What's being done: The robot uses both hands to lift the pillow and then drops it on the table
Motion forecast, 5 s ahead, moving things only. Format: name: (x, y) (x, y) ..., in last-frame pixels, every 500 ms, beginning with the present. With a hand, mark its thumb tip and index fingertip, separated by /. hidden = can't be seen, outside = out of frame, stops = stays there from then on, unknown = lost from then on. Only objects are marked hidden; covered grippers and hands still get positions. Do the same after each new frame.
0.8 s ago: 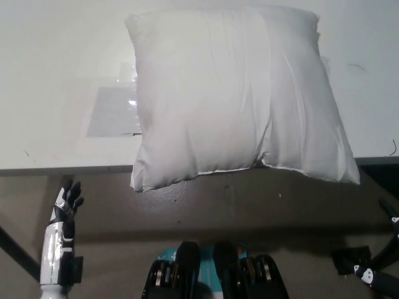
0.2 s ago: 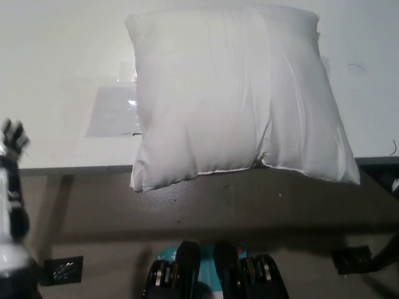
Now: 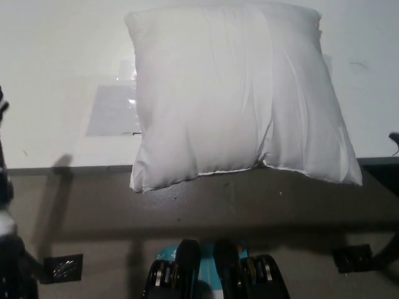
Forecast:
white pillow: (235, 97) (235, 97) (235, 97) (235, 97) (235, 97) (237, 91) (236, 86) (228, 82) (219, 81) (220, 66) (223, 27)
left robot hand: (0, 109)/(0, 84) (6, 49)/(7, 25) (36, 42)/(40, 28) (58, 70)/(64, 67) (76, 78)/(82, 78) (127, 64)/(131, 70) (146, 62)/(149, 70) (146, 65)/(149, 73) (141, 66)/(146, 74) (135, 44)/(140, 52) (117, 6)/(126, 11)
right robot hand: (390, 135)/(398, 84) (360, 82)/(395, 33) (332, 48)/(373, 9) (322, 62)/(360, 14) (321, 77)/(353, 48) (319, 76)/(340, 63) (316, 80)/(328, 63) (306, 87)/(310, 64) (294, 91)/(293, 68) (301, 79)/(300, 49) (323, 35)/(323, 11)

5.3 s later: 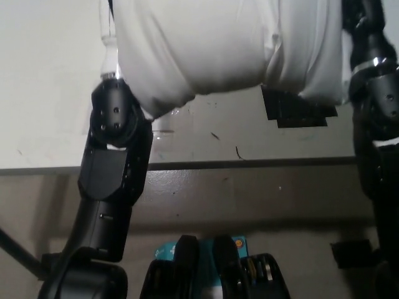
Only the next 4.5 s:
white pillow: (228, 3) (229, 14) (209, 78) (210, 102) (218, 106) stops
left robot hand: (108, 0)/(118, 0) (116, 13)/(125, 13) (121, 68)/(125, 72) (114, 91)/(115, 91) (93, 137)/(99, 103) (47, 227)/(54, 183) (60, 235)/(66, 195) (65, 234)/(70, 197) (65, 230)/(70, 193) (64, 227)/(69, 190)
right robot hand: (343, 3)/(343, 0) (337, 14)/(339, 7) (286, 74)/(297, 46) (287, 103)/(306, 83) (322, 131)/(353, 82) (368, 230)/(398, 181) (343, 268)/(383, 209) (355, 266)/(396, 206) (354, 268)/(394, 207) (352, 267)/(392, 204)

